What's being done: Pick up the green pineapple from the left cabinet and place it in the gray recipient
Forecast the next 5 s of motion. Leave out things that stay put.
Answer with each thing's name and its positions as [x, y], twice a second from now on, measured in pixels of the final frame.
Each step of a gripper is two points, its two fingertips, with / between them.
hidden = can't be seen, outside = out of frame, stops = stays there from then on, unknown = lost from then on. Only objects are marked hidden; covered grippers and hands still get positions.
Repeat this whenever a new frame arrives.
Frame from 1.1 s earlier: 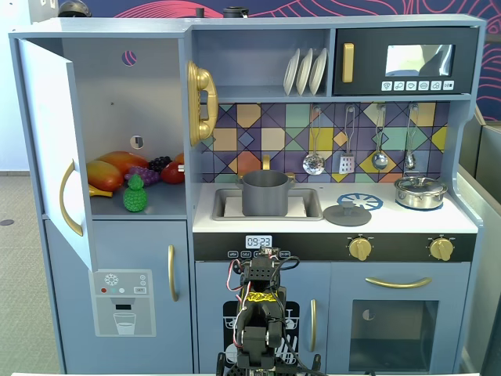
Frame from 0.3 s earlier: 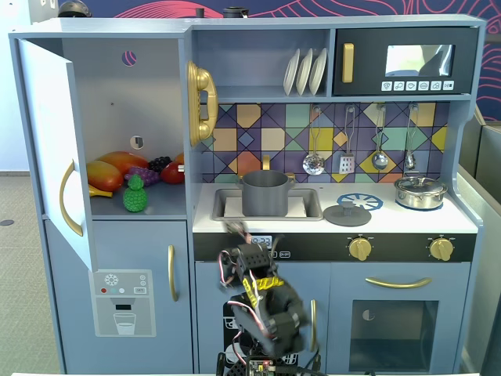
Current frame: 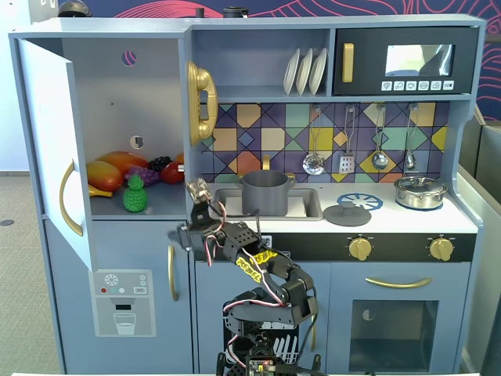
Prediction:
green toy pineapple: [135, 195] [135, 195] [135, 195] [135, 195] [135, 195] [134, 195] [141, 188] [181, 173] [220, 164] hidden hidden
black robot gripper: [168, 235]/[175, 231] [131, 213]/[166, 199] [123, 206]/[160, 193] [119, 205]/[156, 193] [115, 204]/[152, 193] [111, 198]/[146, 190] [124, 195]/[149, 188] [168, 184]/[190, 178] [215, 173]/[237, 169] [232, 169]/[254, 167] [249, 166]/[271, 166]

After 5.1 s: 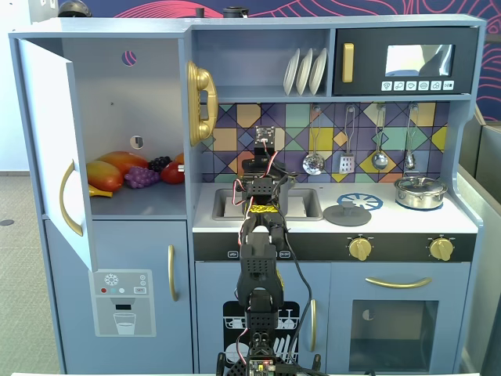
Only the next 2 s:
black robot gripper: [252, 165]/[275, 165] [250, 177]/[280, 178] [254, 224]/[269, 224] [258, 266]/[263, 266] [258, 271]/[263, 271]

